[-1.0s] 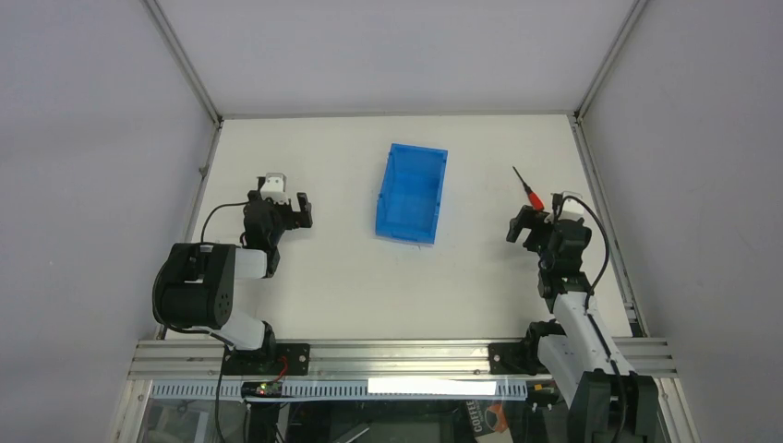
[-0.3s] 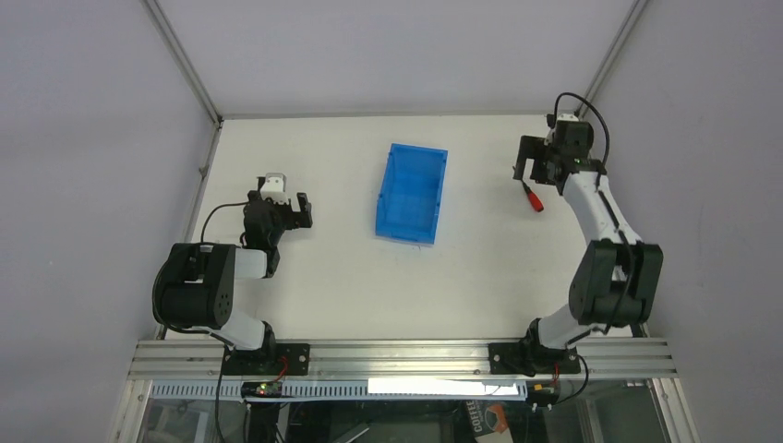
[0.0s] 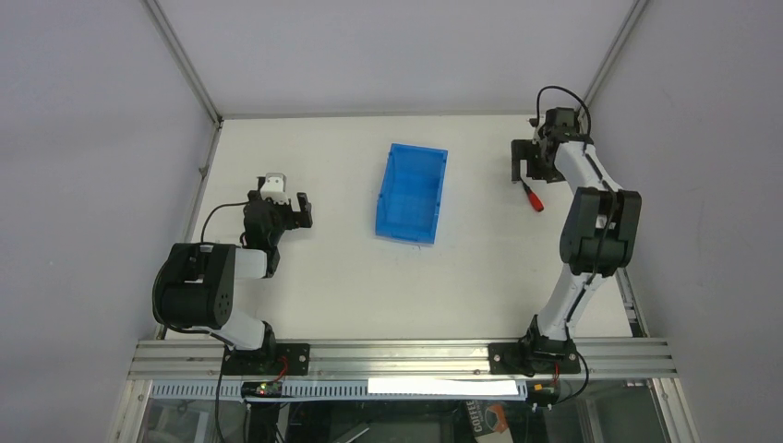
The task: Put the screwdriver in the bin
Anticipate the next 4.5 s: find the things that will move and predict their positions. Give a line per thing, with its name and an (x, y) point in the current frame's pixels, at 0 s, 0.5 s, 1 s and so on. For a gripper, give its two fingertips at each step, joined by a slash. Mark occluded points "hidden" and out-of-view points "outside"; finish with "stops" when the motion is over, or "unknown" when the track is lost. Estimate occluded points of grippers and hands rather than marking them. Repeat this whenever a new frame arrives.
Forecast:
red-handled screwdriver: (530, 191) (528, 189) (533, 175) (450, 151) (410, 159) (409, 184) (409, 203) stops
right gripper: (515, 181)/(558, 180) (523, 198)/(534, 196) (529, 184)/(539, 184) (446, 163)/(456, 164) (405, 170)/(414, 172) (404, 195)/(413, 196) (401, 208)/(418, 210) (394, 172)/(445, 175) (489, 167)/(539, 175) (513, 175)/(562, 182)

